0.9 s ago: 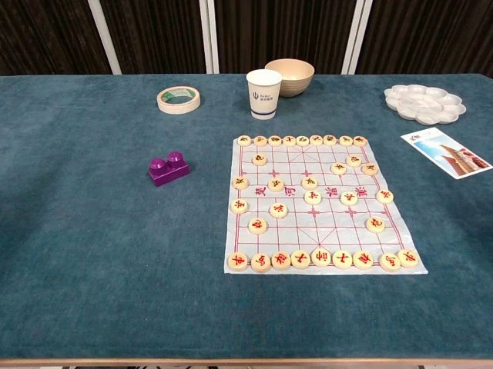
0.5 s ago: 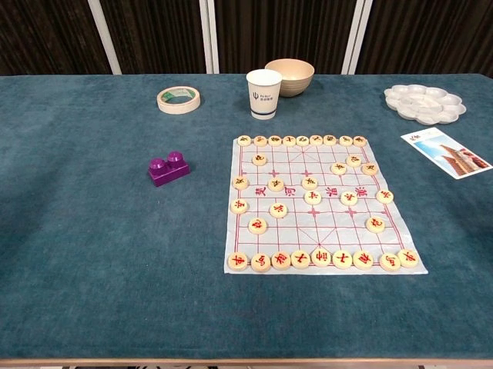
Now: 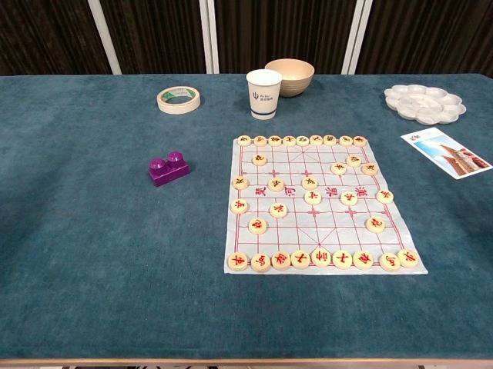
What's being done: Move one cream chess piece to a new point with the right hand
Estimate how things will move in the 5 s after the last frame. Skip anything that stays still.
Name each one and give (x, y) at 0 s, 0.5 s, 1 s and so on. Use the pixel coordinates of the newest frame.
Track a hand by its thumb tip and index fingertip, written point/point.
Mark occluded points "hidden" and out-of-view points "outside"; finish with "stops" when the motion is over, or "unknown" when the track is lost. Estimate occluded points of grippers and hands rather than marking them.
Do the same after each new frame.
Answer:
right robot hand: outside outside outside (340, 191)/(302, 141) (304, 204)/(278, 167) (298, 213)/(279, 184) (294, 217)/(281, 195) (292, 218)/(281, 200) (289, 220)/(280, 202) (286, 222)/(278, 204) (284, 221)/(278, 204)

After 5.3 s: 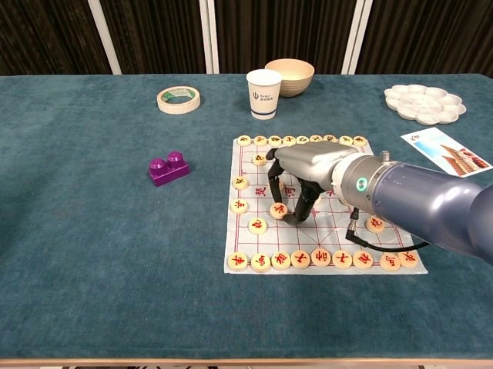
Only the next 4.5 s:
cream chess piece with red character: (278, 211) (285, 201) (288, 197) (284, 197) stops
right robot hand: (284, 218)/(278, 201) (292, 208)/(286, 192) (294, 204)/(289, 188) (290, 204)/(284, 188) (287, 204)/(283, 188) (288, 203)/(283, 187) (286, 204)/(282, 188) (286, 203)/(281, 188) (291, 195)/(281, 173) (374, 162)/(348, 115)

